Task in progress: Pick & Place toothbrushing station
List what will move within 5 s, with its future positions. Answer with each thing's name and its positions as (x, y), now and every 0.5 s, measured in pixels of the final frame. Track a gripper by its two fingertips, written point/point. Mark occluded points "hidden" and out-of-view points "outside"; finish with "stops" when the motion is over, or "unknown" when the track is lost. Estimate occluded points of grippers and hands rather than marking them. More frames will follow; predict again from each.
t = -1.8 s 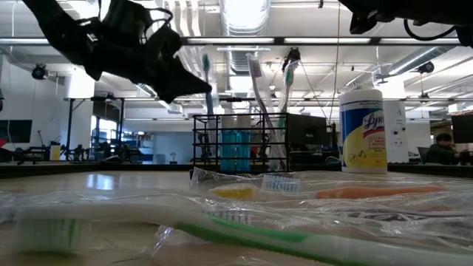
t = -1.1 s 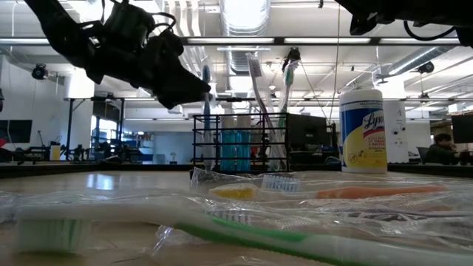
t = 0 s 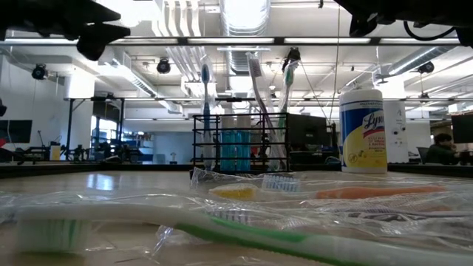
blue toothbrush with white head: (359, 191) (359, 191) (359, 191) (359, 191) (359, 191) (359, 191) (359, 191) (349, 166) (296, 44) (269, 18) (249, 16)
robot's left gripper: (133, 40)/(125, 28) (115, 57)/(115, 57) (111, 52)/(110, 51) (111, 56)/(110, 55) (111, 60)/(110, 59) (111, 62)/(110, 61) (111, 65)/(109, 64) (110, 65)/(109, 64) (111, 62)/(110, 61) (102, 22)/(101, 21) (135, 29)/(132, 26)
robot's right gripper: outside outside (315, 3)/(315, 4) (288, 38)/(288, 38) (370, 75)/(369, 78) (402, 133)/(385, 148) (470, 235)/(432, 226) (414, 208)/(411, 207) (305, 61)/(304, 62) outside (230, 1)/(230, 2)

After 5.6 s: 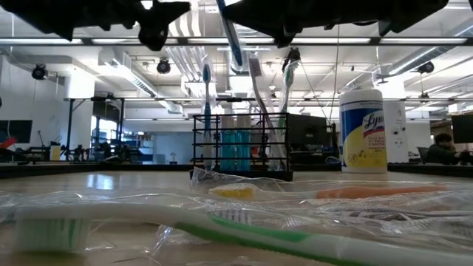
blue toothbrush with white head: (225, 13) (225, 13) (225, 13) (217, 9) (195, 13) (170, 30) (175, 45) (190, 65) (200, 95) (202, 106) (204, 112)
robot's left gripper: (189, 4)/outside (220, 9)/outside outside outside outside (176, 0)/outside outside (207, 32)/(206, 32) (215, 71)/(215, 71) (220, 98)/(220, 98) (219, 78)/(219, 74)
robot's right gripper: (225, 14)/(225, 15) (225, 15)/(225, 15) (225, 15)/(225, 16) (225, 13)/(225, 14) (226, 17)/(230, 26) outside outside outside stops

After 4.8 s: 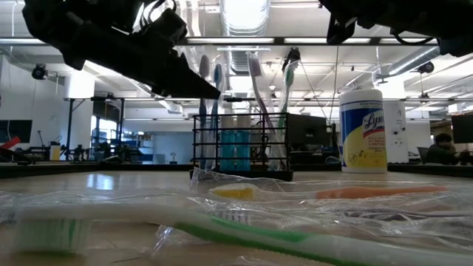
orange toothbrush with yellow bristles: (330, 193) (330, 193) (330, 193) (330, 193) (330, 193) (330, 193) (330, 193) (330, 193) (336, 195) (344, 158) (331, 84)
robot's left gripper: (219, 92)/(220, 92) (200, 48)/(194, 35) (124, 18)/(116, 11) (103, 24)/(102, 23) (102, 41)/(102, 41) (108, 69)/(108, 69) (108, 74)/(108, 74) stops
robot's right gripper: outside outside outside (300, 14)/(300, 15) (325, 15)/(325, 15) (325, 43)/(325, 43) (326, 50)/(326, 51) (323, 89)/(320, 109) (369, 190)/(356, 185) (364, 203)/(360, 200) outside

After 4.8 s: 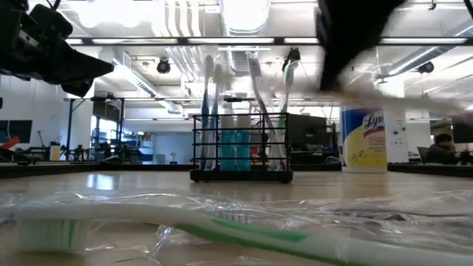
orange toothbrush with yellow bristles: (340, 96) (317, 66) (293, 36) (276, 14) (270, 7) (270, 5) (269, 4) (262, 5) (224, 7) (187, 9) (152, 21)
robot's left gripper: (107, 75)/(107, 74) (108, 73)/(107, 73) (111, 67)/(104, 61) (148, 5)/outside outside outside outside outside outside outside outside
robot's right gripper: (325, 92)/(324, 93) outside (275, 6)/(275, 6) outside outside outside outside outside outside (265, 9)/(267, 17) outside

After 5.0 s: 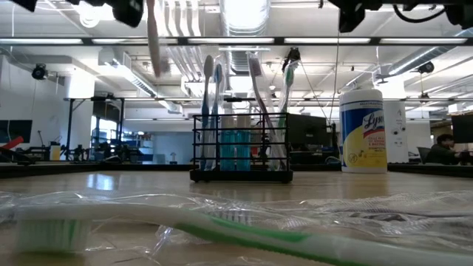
orange toothbrush with yellow bristles: (152, 21) (146, 46) (173, 49) (196, 56) (210, 77) (212, 103) (211, 112) stops
robot's left gripper: outside (146, 8)/(145, 8) (179, 17)/(178, 16) (194, 31)/(194, 30) (214, 57)/(214, 56) (217, 88)/(217, 88) (217, 86)/(215, 85) (214, 74)/(207, 64) (167, 15)/outside (120, 22)/(119, 21) (111, 39)/(111, 39)
robot's right gripper: outside outside outside outside outside outside outside outside outside outside (322, 20)/(322, 20)

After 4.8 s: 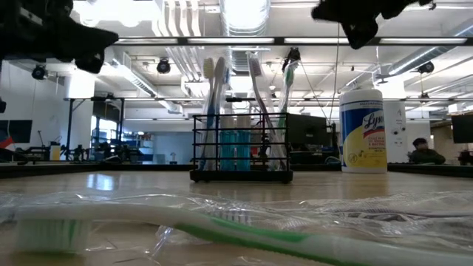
purple toothbrush: (352, 216) (352, 216) (352, 216) (352, 216) (347, 182) (319, 69) (275, 3) (227, 4) (209, 4) stops
robot's left gripper: (117, 44)/(116, 43) (106, 45)/(105, 44) (106, 39)/(106, 38) (106, 39)/(106, 38) (106, 40)/(106, 39) (107, 41)/(107, 41) (117, 44)/(110, 38) (138, 35)/(118, 17) (183, 18)/outside outside outside
robot's right gripper: (312, 13)/(312, 14) outside (414, 71)/(392, 94) (466, 234)/(404, 224) (389, 218)/(386, 217) (299, 16)/(299, 17) outside outside outside outside outside

